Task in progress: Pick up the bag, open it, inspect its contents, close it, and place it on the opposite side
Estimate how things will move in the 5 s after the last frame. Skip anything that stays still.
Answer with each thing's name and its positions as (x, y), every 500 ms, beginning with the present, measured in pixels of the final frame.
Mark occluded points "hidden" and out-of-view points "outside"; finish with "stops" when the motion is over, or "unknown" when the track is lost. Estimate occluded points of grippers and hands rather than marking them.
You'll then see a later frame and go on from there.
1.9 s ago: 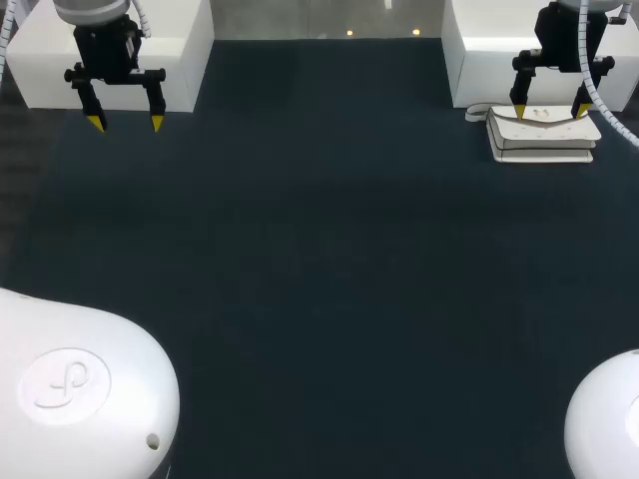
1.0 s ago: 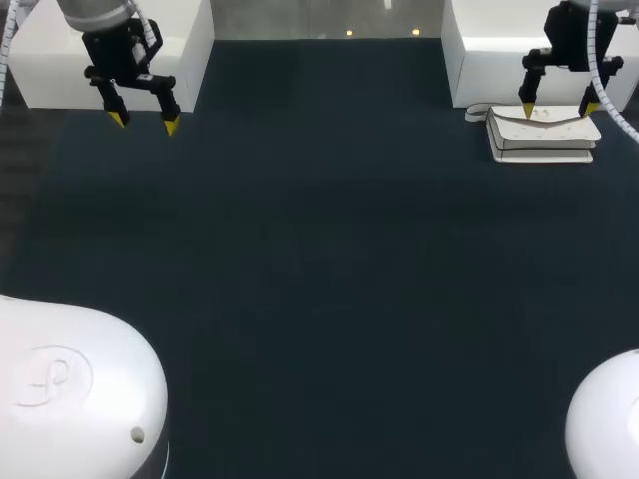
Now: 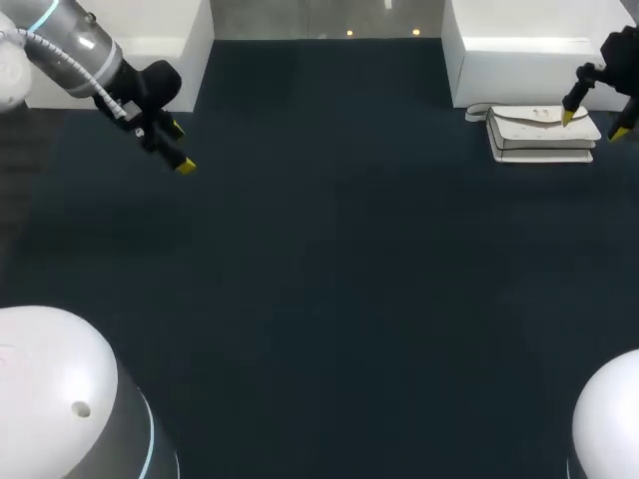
white handbag: (541, 134) (541, 134) (541, 134) (541, 134) (541, 134) (541, 134) (540, 134) (535, 134) (520, 140) (506, 146) (483, 149)
robot's left gripper: (182, 148) (191, 151) (201, 151) stops
robot's right gripper: (591, 127) (594, 127) (595, 130) (603, 135) (610, 134) (605, 126) (594, 125) (587, 129) (573, 132) (556, 138) (554, 136)

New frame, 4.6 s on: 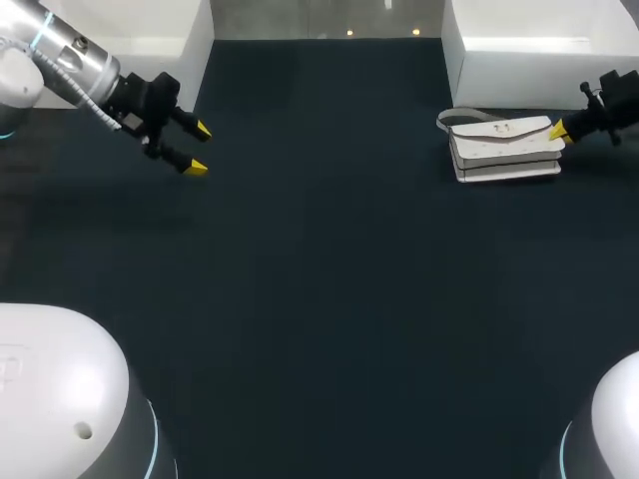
white handbag: (503, 148) (478, 150) (453, 152) (418, 165) (418, 166) (386, 164) (357, 166) (341, 169) (333, 172) (325, 175) (321, 176)
robot's right gripper: (556, 138) (551, 132) (503, 138) (470, 152) (470, 154) (437, 152) (400, 161) (378, 162) (376, 168) (371, 169) (383, 151)

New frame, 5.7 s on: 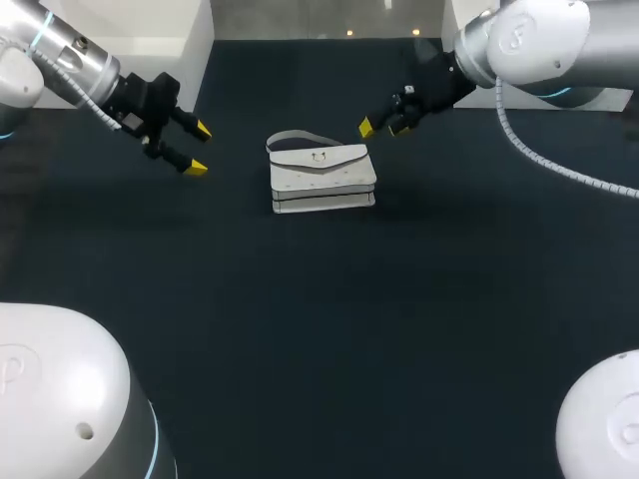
robot's left gripper: (201, 150) (201, 150) (216, 139) (221, 134) (229, 123) (237, 121) (247, 122) (257, 122) (270, 128) stops
robot's right gripper: (383, 128) (379, 127) (372, 134) (367, 146) (361, 158) (358, 158) (363, 175) (365, 173) (361, 174) stops

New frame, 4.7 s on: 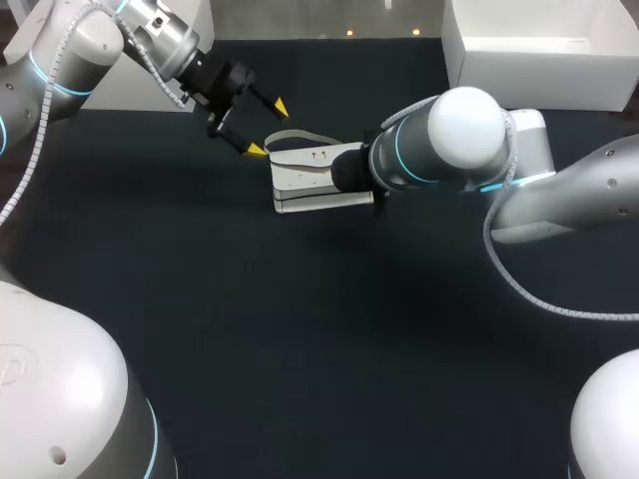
robot's left gripper: (270, 130) (269, 130) (273, 133) (270, 130) (278, 140) (288, 154) (289, 164) (292, 164) (293, 160) (289, 150) (285, 143)

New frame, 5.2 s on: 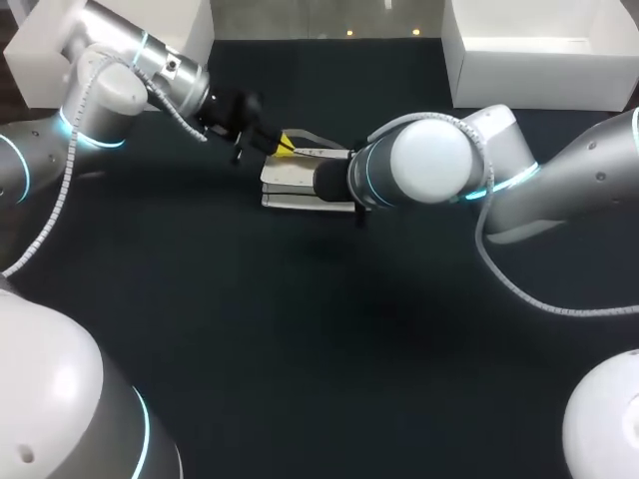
white handbag: (308, 177) (311, 178) (314, 179) (315, 179) (310, 174) (311, 176) (312, 179) (312, 178) (312, 175) (311, 168) (310, 160)
robot's left gripper: (286, 147) (288, 158) (294, 163) (299, 158) (280, 128) (285, 131) (293, 140) (296, 141) (299, 138) (298, 137) (297, 124)

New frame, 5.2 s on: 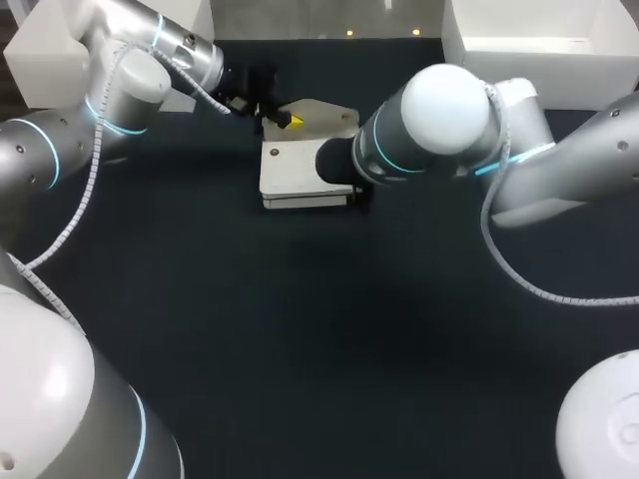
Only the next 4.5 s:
white handbag: (310, 157) (309, 148) (310, 143) stops
robot's left gripper: (297, 118) (294, 106) (295, 100) (292, 95) stops
robot's right gripper: (350, 173) (347, 150) (346, 137) (340, 125) (330, 114) (329, 120) (330, 122) (332, 128) (329, 134) (329, 141)

